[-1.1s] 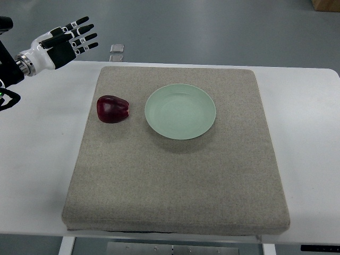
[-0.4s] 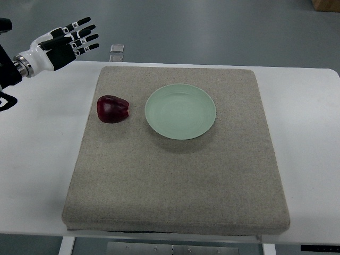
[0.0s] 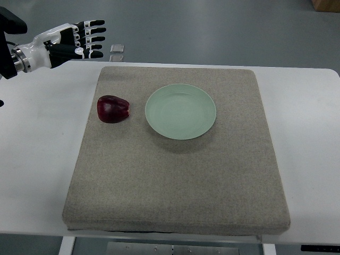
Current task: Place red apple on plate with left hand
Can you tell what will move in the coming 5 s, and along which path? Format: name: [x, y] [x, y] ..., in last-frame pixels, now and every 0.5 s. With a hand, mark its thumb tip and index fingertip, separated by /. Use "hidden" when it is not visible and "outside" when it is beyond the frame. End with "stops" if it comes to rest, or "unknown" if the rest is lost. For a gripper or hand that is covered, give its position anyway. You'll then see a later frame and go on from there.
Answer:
dark red apple: [112, 109] [112, 109] [112, 109] [112, 109] [112, 109] [112, 109] [109, 110] [104, 70] [111, 25] [162, 49] [172, 92]
black and white robot hand: [103, 55]/[105, 22] [98, 103]/[118, 64] [106, 120]/[128, 84] [107, 127]/[132, 93] [105, 127]/[131, 96] [105, 125]/[130, 96] [108, 126]/[125, 106] [105, 87]/[122, 65] [113, 46]/[131, 19] [162, 70]/[182, 45] [171, 108]/[188, 87]

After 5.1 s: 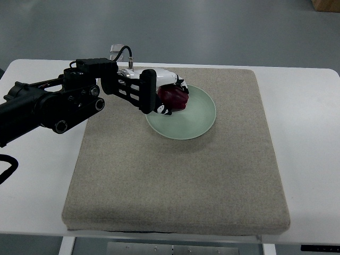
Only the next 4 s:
black and white robot hand: [172, 114]/[188, 94] [172, 118]/[189, 96] [170, 106]/[188, 74] [150, 56]/[154, 18] [120, 39]/[116, 19] [106, 39]/[102, 31] [99, 31]/[94, 23] [96, 24]/[90, 17] [96, 24]/[90, 17]

